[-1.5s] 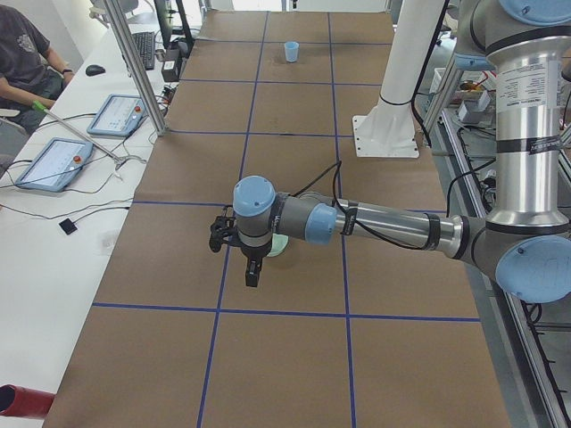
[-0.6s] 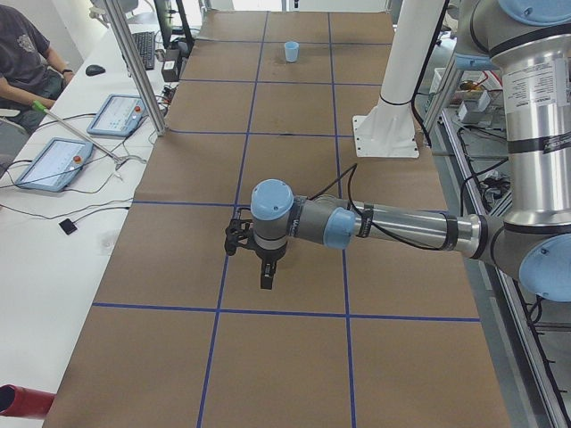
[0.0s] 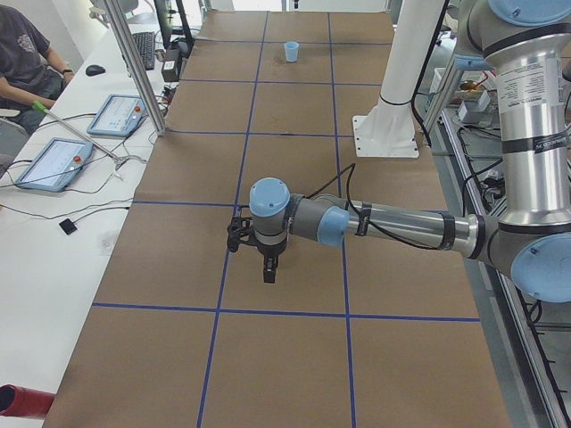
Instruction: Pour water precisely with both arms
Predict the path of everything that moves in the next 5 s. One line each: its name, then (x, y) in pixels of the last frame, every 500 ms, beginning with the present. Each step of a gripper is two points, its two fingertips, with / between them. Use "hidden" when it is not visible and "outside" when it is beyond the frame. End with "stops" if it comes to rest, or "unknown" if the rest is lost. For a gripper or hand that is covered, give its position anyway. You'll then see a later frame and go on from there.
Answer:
pale green bowl: hidden hidden (269, 242) (269, 242) (270, 224) (272, 182) (274, 139) (275, 126) stops
robot's left gripper: (272, 276)/(276, 248) (268, 264)/(273, 238) (268, 259)/(272, 236) (269, 264)/(273, 242) (271, 248)/(272, 246) (262, 189)/(262, 188) (278, 141)/(278, 141) (284, 136)/(284, 135) (282, 136)/(282, 135) stops

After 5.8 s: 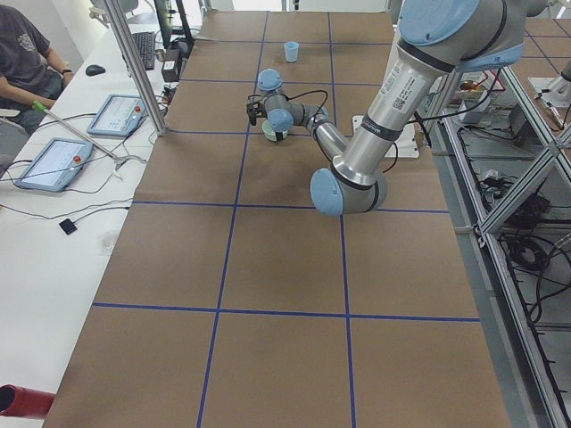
robot's right gripper: (297, 9)/(295, 3) (298, 15)/(293, 11) (301, 27)/(292, 22) (304, 34)/(294, 30) (303, 40)/(294, 35) (304, 47)/(295, 42) (302, 50)/(293, 44) (301, 51)/(292, 45) (299, 52)/(291, 46) stops

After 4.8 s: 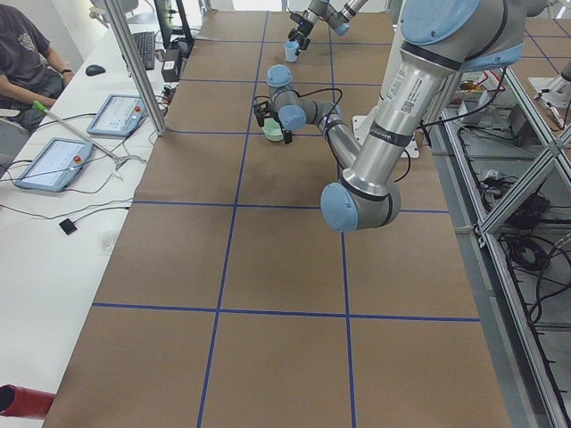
light blue cup: (291, 52) (291, 52) (290, 52) (287, 52) (282, 53) (277, 57) (275, 69) (277, 81) (282, 93) (283, 100) (280, 102)
robot's left gripper: (287, 143)/(282, 125) (287, 143)/(282, 126) (287, 143)/(282, 126) (287, 143)/(282, 126) (285, 142)/(280, 125) (279, 143)/(274, 126) (271, 148)/(266, 130) (265, 154)/(261, 136) (265, 161)/(261, 143) (266, 173)/(262, 155) (261, 194)/(258, 174)
robot's right gripper: (296, 54)/(287, 47) (296, 54)/(287, 47) (294, 54)/(287, 48) (292, 53)/(286, 48) (286, 54)/(279, 49) (281, 58)/(275, 52) (276, 72)/(270, 67) (283, 94)/(277, 86) (291, 105)/(283, 95) (288, 108)/(279, 97) (285, 109)/(276, 99)

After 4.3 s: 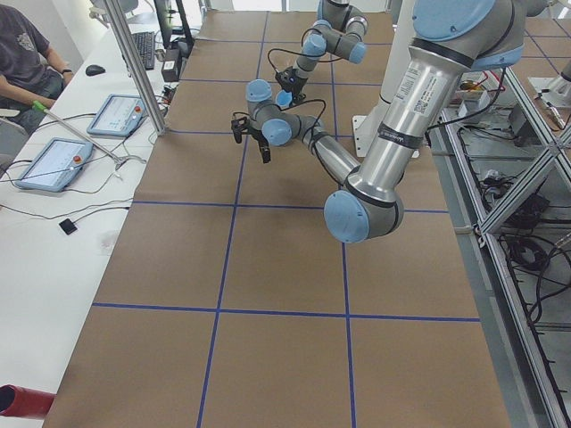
light blue cup: (284, 99) (281, 101) (279, 103) (277, 103) (276, 102) (275, 97) (273, 93) (269, 97) (269, 88) (273, 70) (277, 53)
robot's left gripper: (266, 165)/(262, 147) (264, 185)/(261, 166) (258, 199)/(256, 179) (257, 200)/(254, 180) (256, 202)/(253, 181) (256, 203)/(253, 183) (256, 205)/(253, 184) (255, 202)/(252, 182) (254, 194)/(252, 174) (252, 184)/(250, 163) (252, 177)/(249, 156)
robot's right gripper: (291, 107)/(282, 96) (286, 108)/(276, 97) (286, 107)/(275, 97) (283, 107)/(273, 98) (283, 102)/(273, 94) (281, 96)/(271, 88) (281, 97)/(271, 89) (276, 104)/(268, 92) (270, 91)/(265, 78) (269, 67)/(267, 56) (277, 57)/(276, 49)

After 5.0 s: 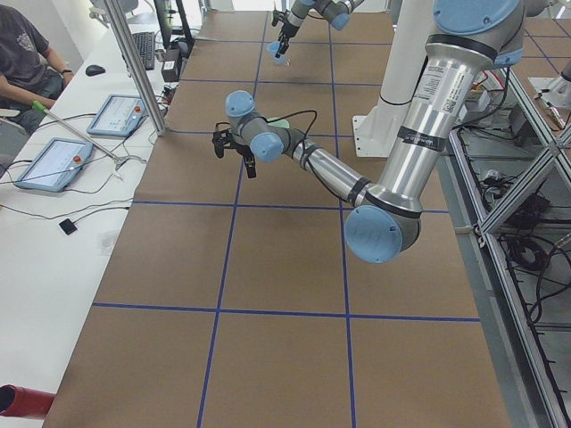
light blue cup: (277, 53) (280, 52) (283, 51) (286, 52) (289, 54) (292, 57) stops
robot's left gripper: (252, 177)/(249, 156) (253, 176)/(250, 155) (253, 174)/(250, 154) (254, 171)/(250, 151) (255, 171)/(251, 151) (255, 170)/(251, 150) (257, 167)/(253, 147) (271, 152)/(267, 134) (280, 141)/(277, 126) (280, 143)/(278, 131) (277, 133)/(277, 133)
robot's right gripper: (276, 57)/(276, 49) (278, 58)/(279, 52) (282, 51)/(283, 46) (289, 56)/(289, 50) (291, 59)/(291, 52) (293, 58)/(292, 49) (295, 53)/(294, 45) (293, 49)/(292, 41) (289, 41)/(288, 33) (287, 37)/(286, 30) (286, 34)/(284, 27)

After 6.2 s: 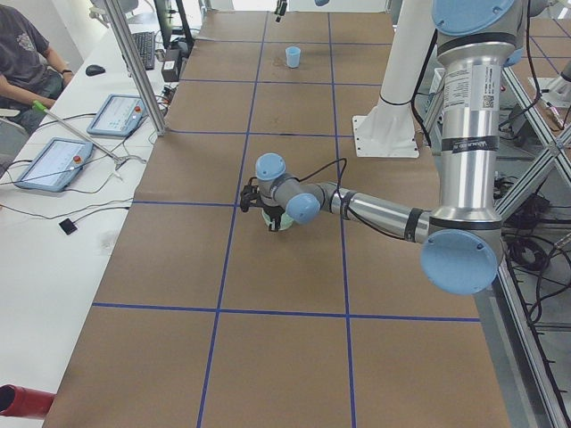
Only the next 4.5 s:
pale green bowl: (278, 216) (278, 228) (278, 240) (278, 249) stops
robot's left gripper: (277, 229)/(277, 228) (277, 254)/(277, 254) (271, 264)/(274, 249) (253, 264)/(261, 239) (241, 261)/(249, 233) (240, 265)/(248, 236) (244, 279)/(250, 249) (246, 282)/(250, 252) (243, 278)/(248, 248) (247, 274)/(252, 245)

